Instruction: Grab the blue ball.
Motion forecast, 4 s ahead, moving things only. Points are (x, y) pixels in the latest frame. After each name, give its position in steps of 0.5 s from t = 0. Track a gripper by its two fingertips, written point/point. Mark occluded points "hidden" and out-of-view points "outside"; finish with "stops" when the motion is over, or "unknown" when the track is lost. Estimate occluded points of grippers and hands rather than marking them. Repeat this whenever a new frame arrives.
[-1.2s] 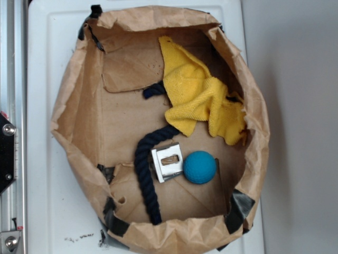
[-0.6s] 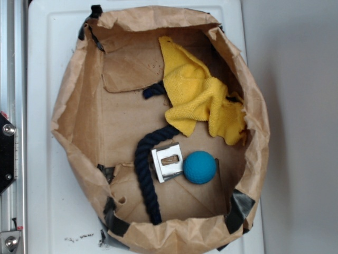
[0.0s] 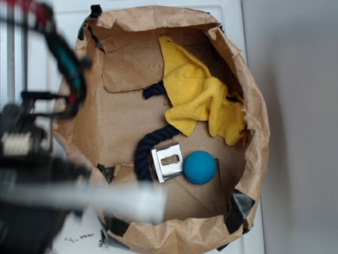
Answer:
blue ball: (200, 167) (200, 167) (200, 167) (200, 167) (200, 167) (200, 167) (197, 161) (190, 144) (191, 132)
black robot gripper: outside (78, 112)/(131, 115) (140, 130)/(193, 135) (163, 145)/(214, 148) (177, 158)/(226, 159) (177, 165)/(224, 165) (177, 160)/(218, 160) (172, 141)/(208, 143) (173, 130)/(208, 130)

